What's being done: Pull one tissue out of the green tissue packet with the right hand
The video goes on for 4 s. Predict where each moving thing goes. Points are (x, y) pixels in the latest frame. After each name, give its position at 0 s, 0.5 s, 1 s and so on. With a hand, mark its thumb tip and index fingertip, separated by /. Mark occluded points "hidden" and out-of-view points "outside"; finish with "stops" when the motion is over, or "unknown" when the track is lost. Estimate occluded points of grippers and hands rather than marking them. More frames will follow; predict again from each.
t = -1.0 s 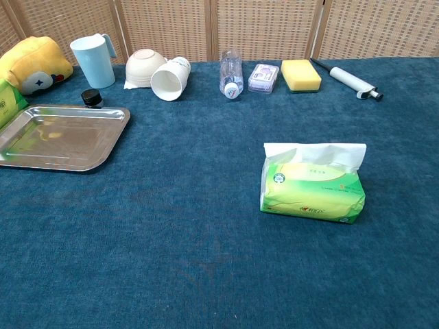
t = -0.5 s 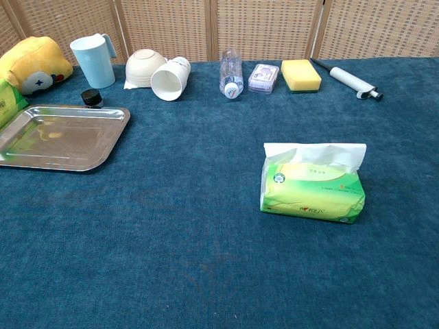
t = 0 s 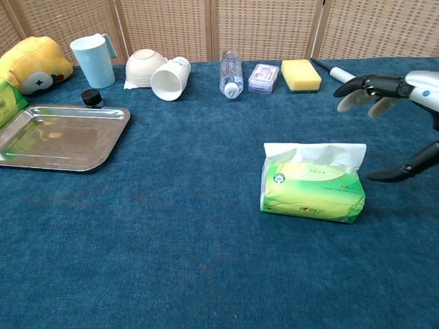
white tissue: (315, 156) (315, 156) (311, 148) (302, 84) (281, 43) (170, 165) (171, 222) (187, 238) (187, 238)
right robot hand: (368, 177)/(335, 95) (338, 173)/(318, 125) (326, 144)/(335, 129) (325, 53)/(353, 56) (314, 17)/(346, 27) (192, 145)/(223, 147) (187, 217)/(177, 197) (260, 183)/(197, 85) (316, 139)/(261, 27)

